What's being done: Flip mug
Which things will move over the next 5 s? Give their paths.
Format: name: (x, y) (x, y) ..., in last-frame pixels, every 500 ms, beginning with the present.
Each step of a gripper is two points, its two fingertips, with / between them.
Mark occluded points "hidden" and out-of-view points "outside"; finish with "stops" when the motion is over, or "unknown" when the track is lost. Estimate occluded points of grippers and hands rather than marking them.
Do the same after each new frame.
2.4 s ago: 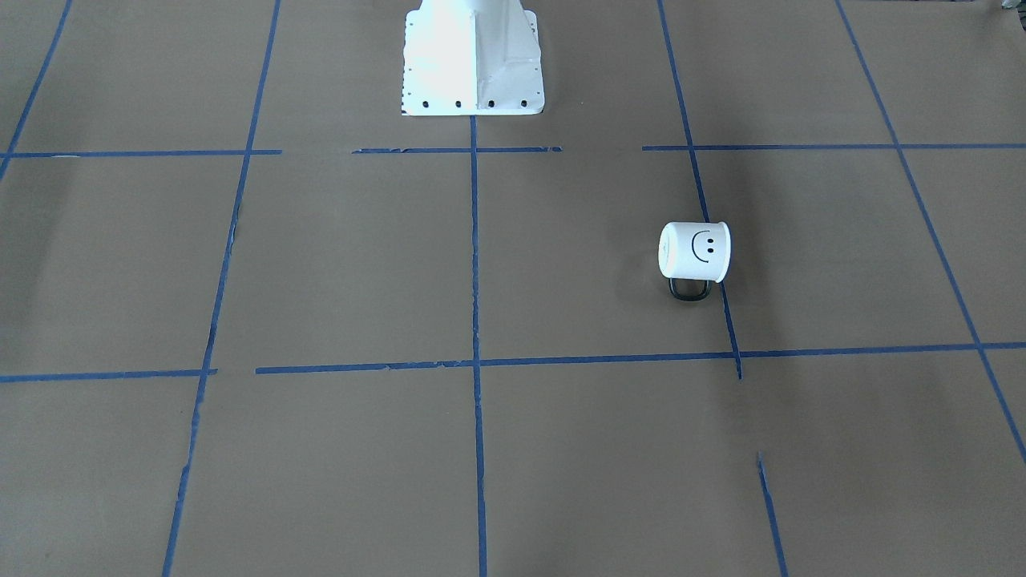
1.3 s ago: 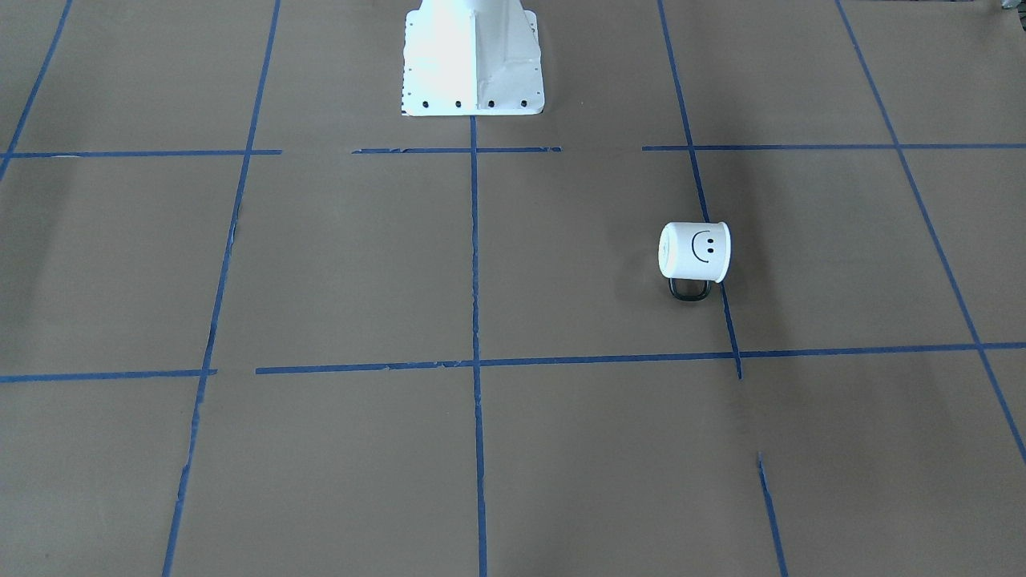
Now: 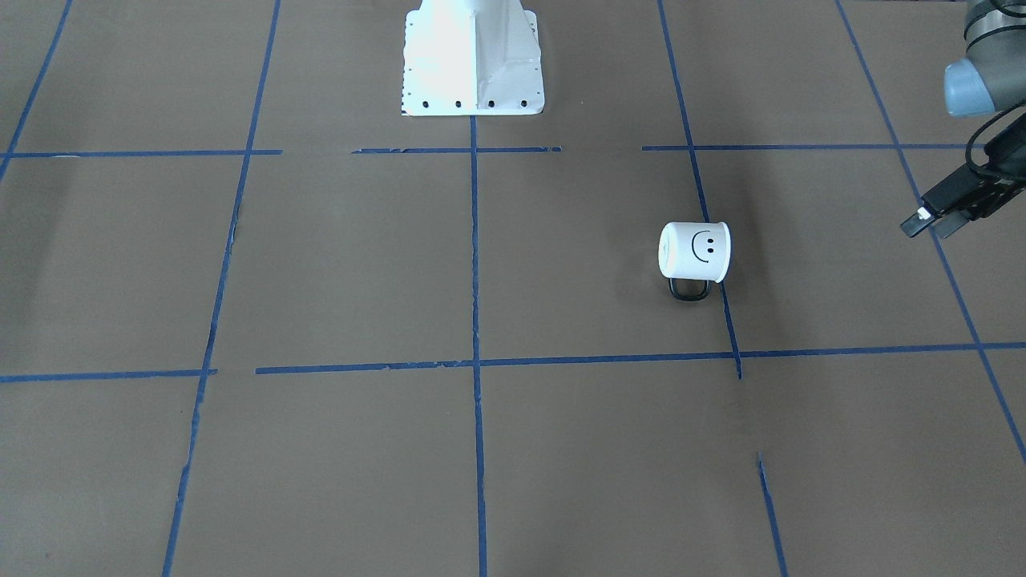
white smiley mug with black handle: (694, 256) (694, 256) (694, 256) (694, 256) (694, 256) (694, 256) (694, 256) (693, 254) (691, 251) (688, 248) (647, 259)
robot's left gripper: (916, 242)/(886, 240) (851, 255)/(829, 246) (806, 266)/(792, 248) (770, 275)/(752, 252) (755, 263)/(740, 237) (734, 254)/(719, 227) (719, 257)/(704, 230) (702, 256)/(689, 235) (693, 250)/(686, 238) (686, 234)/(685, 232) (675, 229)/(675, 227)

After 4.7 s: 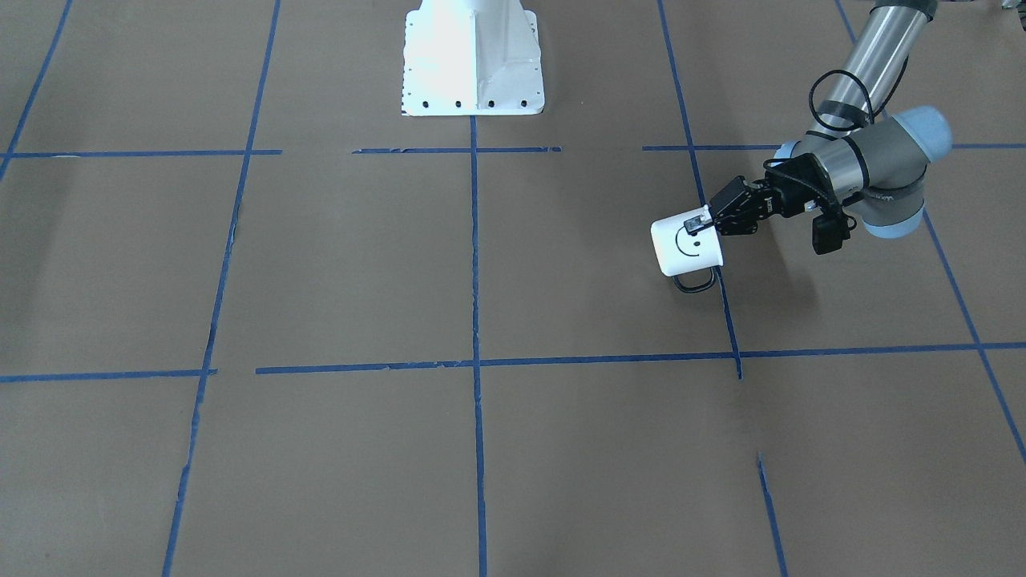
white smiley mug with black handle: (688, 247) (626, 265) (564, 283) (502, 301) (490, 292) (484, 281) (478, 269) stops
robot's left gripper: (684, 232)/(684, 230) (663, 234)/(662, 233) (566, 280)/(564, 280) (482, 302)/(479, 303) (443, 285)/(439, 287) (447, 280)/(444, 281) (448, 276)/(444, 277) (449, 276)/(445, 277) (456, 273)/(444, 278) (472, 259)/(420, 276) (471, 244)/(410, 259)

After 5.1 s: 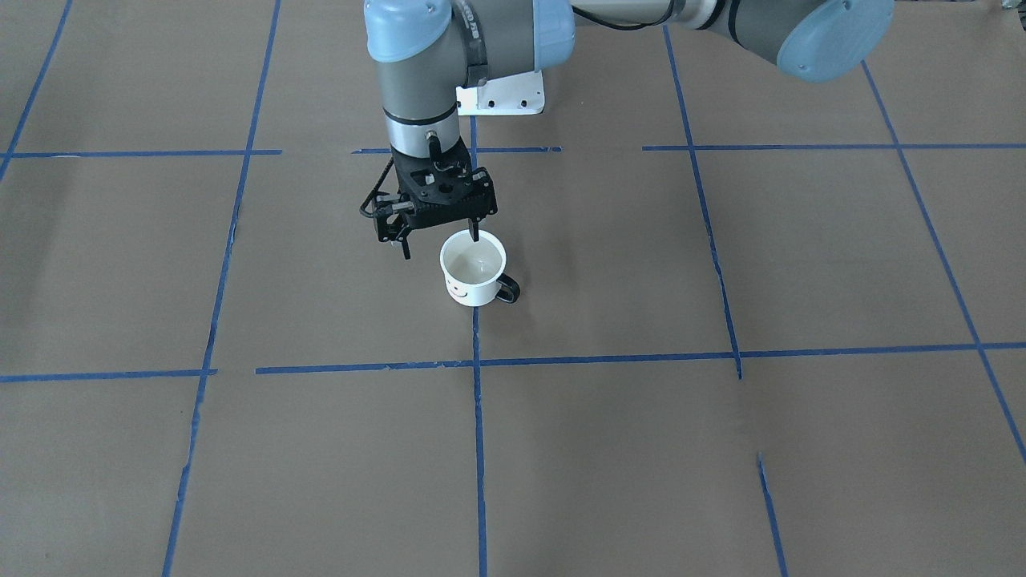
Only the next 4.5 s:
robot's left gripper: (472, 238)/(410, 253) (550, 230)/(482, 240) (720, 239)/(648, 240) (927, 232)/(854, 227) outside/(994, 179) outside outside outside outside outside

